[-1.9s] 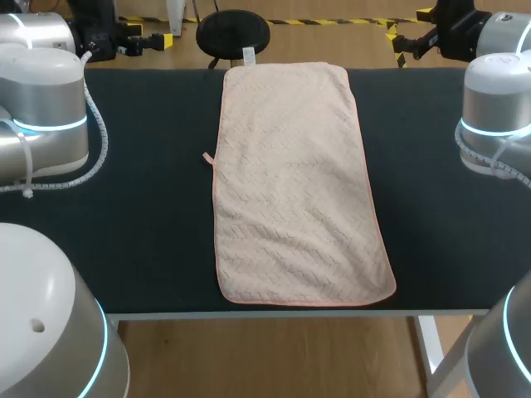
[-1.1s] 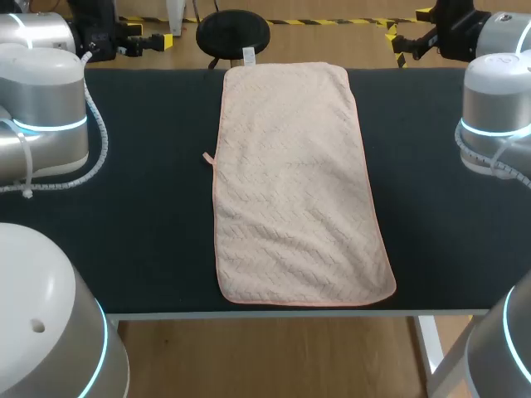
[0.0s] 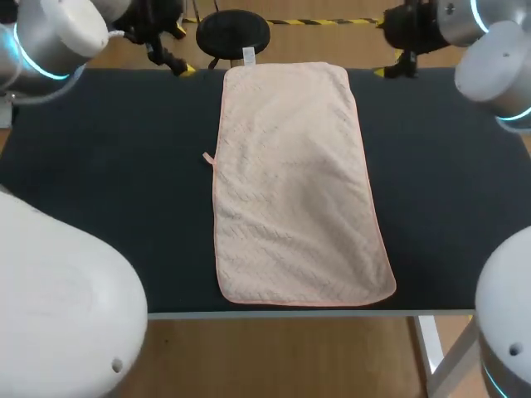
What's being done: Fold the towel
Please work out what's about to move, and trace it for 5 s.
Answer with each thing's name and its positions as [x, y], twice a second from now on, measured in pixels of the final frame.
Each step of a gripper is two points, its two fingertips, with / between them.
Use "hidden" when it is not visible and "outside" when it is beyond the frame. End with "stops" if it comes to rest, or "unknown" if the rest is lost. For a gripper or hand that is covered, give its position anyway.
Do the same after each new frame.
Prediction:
pink towel: [295, 182] [295, 182] [295, 182] [295, 182] [295, 182] [295, 182] [295, 182] [295, 182] [295, 182] [295, 179] [297, 163]
robot's left gripper: [185, 37]/[193, 69] [202, 57]/[201, 91] [216, 92]/[218, 120] [228, 113]/[227, 139] [232, 130]/[231, 155] [238, 138]/[239, 162] [237, 141]/[238, 164] [241, 141]/[240, 165] [242, 150]/[243, 156] [242, 142]/[242, 142] [236, 105]/[236, 105]
robot's right gripper: [376, 72]/[376, 31] [367, 99]/[365, 64] [370, 129]/[367, 99] [367, 147]/[368, 119] [360, 161]/[359, 134] [361, 167]/[357, 141] [358, 172]/[353, 147] [358, 170]/[355, 153] [359, 159]/[359, 159] [360, 149]/[360, 148] [364, 115]/[364, 114]

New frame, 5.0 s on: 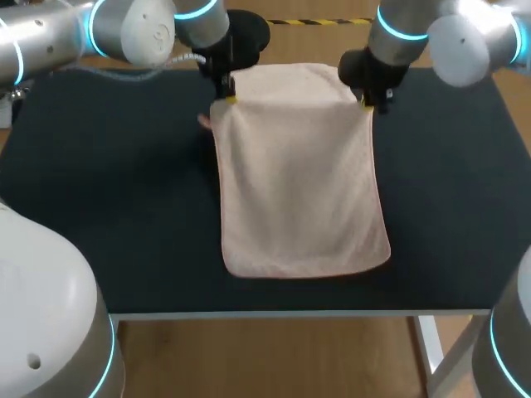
pink towel: [297, 162] [297, 100] [308, 76] [324, 70] [340, 65] [348, 64] [349, 64] stops
robot's left gripper: [236, 101]/[236, 101] [235, 17]/[235, 17] outside outside outside/[212, 1] [225, 19]/[232, 47] [256, 42]/[265, 70] [291, 53]/[299, 79] [308, 60]/[317, 84] [299, 55]/[309, 80] [310, 56]/[317, 75]
robot's right gripper: [364, 111]/[364, 110] [372, 32]/[372, 31] outside outside outside outside stops

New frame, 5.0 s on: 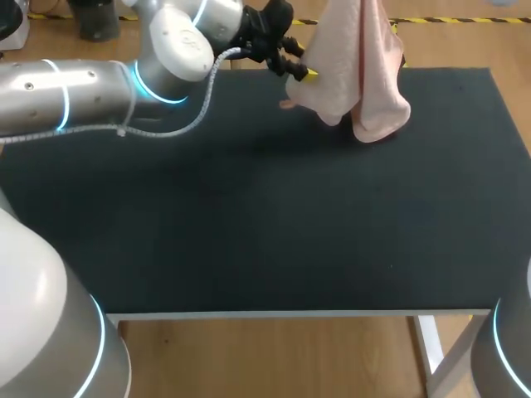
pink towel: [353, 64] [350, 63] [327, 53] [292, 32] [282, 40] [282, 73] [282, 114] [279, 133] [277, 143] stops
robot's left gripper: [309, 55]/[317, 75] [309, 65]/[310, 67] [271, 8]/[271, 9] outside outside [233, 37]/[233, 37] [228, 87]/[228, 88] [230, 113]/[230, 113] [232, 105]/[232, 109] [222, 71]/[221, 90] [204, 72]/[202, 94]
robot's right gripper: outside outside outside outside outside [371, 42]/[371, 42] [375, 91]/[375, 90] [363, 106]/[363, 106] [351, 109]/[350, 101] [359, 107]/[353, 73] [360, 106]/[358, 69]

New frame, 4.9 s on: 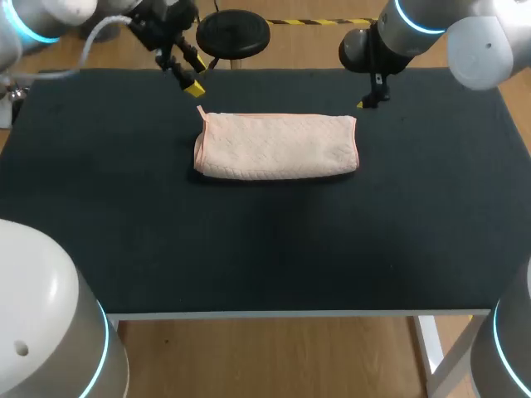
pink towel: [276, 147] [276, 147] [276, 147] [276, 147] [276, 147] [276, 147] [276, 147] [276, 147] [276, 147] [275, 146] [264, 144]
robot's right gripper: [360, 107]/[357, 71] [363, 104]/[361, 68] [376, 84]/[383, 51] [377, 85]/[395, 65] [364, 94]/[386, 91] [354, 115]/[376, 129] [342, 132]/[360, 158] [337, 131]/[355, 155] [327, 134]/[344, 156] [324, 138]/[337, 155] [307, 132]/[308, 133]

